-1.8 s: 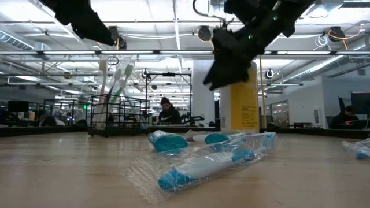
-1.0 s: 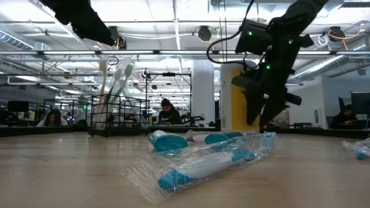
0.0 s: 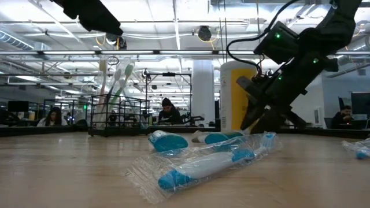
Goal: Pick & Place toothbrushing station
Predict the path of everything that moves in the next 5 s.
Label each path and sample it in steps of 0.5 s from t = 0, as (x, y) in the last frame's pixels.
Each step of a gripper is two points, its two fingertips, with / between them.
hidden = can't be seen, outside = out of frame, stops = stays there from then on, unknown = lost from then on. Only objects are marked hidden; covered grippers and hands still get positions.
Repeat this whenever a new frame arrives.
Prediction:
wrapped purple toothbrush: (227, 136) (223, 130) (206, 102) (179, 59) (171, 35) (175, 34) (173, 36) (174, 38) (172, 42) (173, 44) (177, 35)
robot's left gripper: (124, 32)/(121, 26) (124, 32)/(121, 25) (124, 32)/(121, 25) (135, 42)/(136, 35) (169, 48)/(172, 41) (171, 47)/(173, 39) (173, 51)/(175, 43) (175, 50)/(175, 50) (173, 54)/(173, 54) (174, 58)/(174, 57) (179, 46)/(179, 46)
robot's right gripper: (242, 129)/(250, 134) (248, 132)/(249, 132) (208, 59)/(208, 59) (181, 16)/(181, 16) outside outside outside (176, 2)/(176, 2) (176, 19)/(179, 25) (174, 20)/(179, 30) (161, 22)/(167, 31)

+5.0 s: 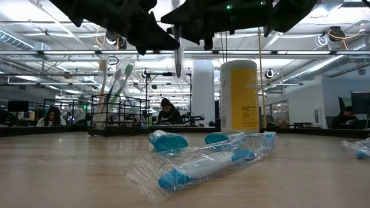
wrapped purple toothbrush: (177, 35) (176, 38) (179, 46) (193, 54) (193, 53) (191, 53) (185, 55) (179, 57) (167, 71) (155, 86) (143, 101)
robot's left gripper: (179, 46)/(179, 46) (175, 53)/(175, 53) (173, 59)/(173, 56) (171, 32)/(173, 24) (190, 38)/(193, 27) (193, 33)/(195, 27) (194, 28)/(195, 28) (182, 34)/(182, 33) (156, 49)/(157, 49) (151, 67)/(152, 67) (146, 81)/(150, 80)
robot's right gripper: (161, 22)/(167, 31) (163, 29)/(164, 29) (164, 35)/(164, 35) (181, 46)/(181, 46) (178, 43)/(179, 44) (178, 41)/(178, 41) (179, 44)/(179, 44) (194, 56)/(197, 58) (204, 63)/(207, 65) (204, 62)/(207, 65) (203, 60)/(206, 62)

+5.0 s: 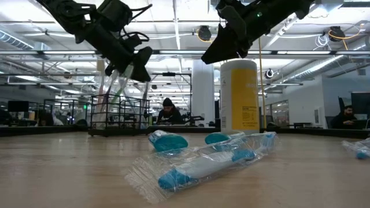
wrapped blue toothbrush: hidden hidden hidden hidden hidden hidden hidden hidden (7, 138) (43, 138) (73, 84)
robot's left gripper: (146, 81)/(150, 80) (145, 52)/(152, 50) (119, 27)/(118, 17) (14, 80)/(14, 70) outside outside outside outside (2, 135)/(18, 134) (58, 143)/(59, 142) (98, 73)/(98, 73)
robot's right gripper: (203, 60)/(206, 62) (202, 60)/(205, 62) (202, 60)/(205, 62) (198, 54)/(201, 56) (190, 38)/(194, 41) stops

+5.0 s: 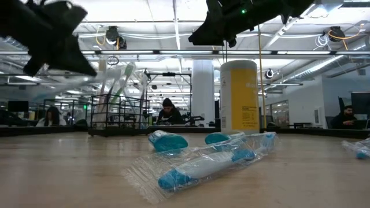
wrapped blue toothbrush: (73, 84) (104, 44) (125, 28) (146, 11) (151, 8) (152, 8) (155, 9) (157, 10) (157, 11) (165, 32) (161, 38)
robot's left gripper: (98, 73)/(98, 73) (115, 34)/(115, 34) (145, 17)/(145, 17) outside outside outside outside outside outside (159, 14)/(163, 12) (167, 27)/(171, 18)
robot's right gripper: (189, 40)/(193, 43) (189, 40)/(193, 43) (189, 39)/(193, 42) (161, 11)/(162, 19) outside/(159, 7) outside/(159, 11) outside/(154, 6) (154, 0)/(154, 11) (153, 7)/(153, 10) (157, 50)/(157, 52) (153, 55)/(154, 57)

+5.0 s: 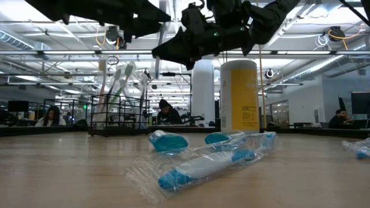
wrapped blue toothbrush: (161, 38) (161, 44) (160, 46) (134, 35) (106, 66) (105, 79) (108, 88) (110, 91) stops
robot's left gripper: (167, 27)/(171, 18) (167, 32)/(170, 26) (168, 29)/(169, 28) (140, 14)/(140, 14) (113, 41)/(113, 41) (113, 57)/(113, 57) (117, 74)/(119, 73) (119, 79)/(124, 77) (120, 50)/(127, 48) (113, 50)/(120, 51) (113, 63)/(120, 64)
robot's right gripper: (153, 55)/(154, 57) (154, 59)/(155, 61) (154, 59)/(155, 63) (161, 57)/(163, 64) (161, 57)/(163, 64) (159, 52)/(160, 58) (158, 50)/(160, 56) (158, 50)/(160, 56) (158, 50)/(160, 57) (159, 52)/(161, 59) (159, 53)/(161, 59)

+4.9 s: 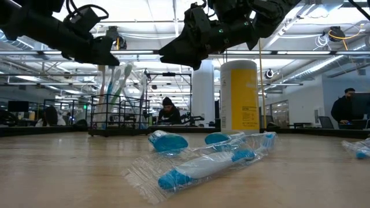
robot's left gripper: (113, 63)/(120, 63) (115, 47)/(122, 47) (113, 53)/(120, 54) (112, 50)/(120, 51) (116, 55)/(123, 55) (116, 58)/(123, 58) (111, 34)/(117, 33) (113, 34)/(115, 27) (115, 32)/(113, 22) (131, 60)/(131, 49) (130, 72)/(132, 66)
robot's right gripper: (159, 53)/(161, 59) (159, 53)/(161, 60) (159, 53)/(161, 60) (159, 53)/(161, 60) (159, 53)/(161, 60) (159, 53)/(161, 60) (160, 54)/(161, 61) (166, 69)/(168, 75) stops

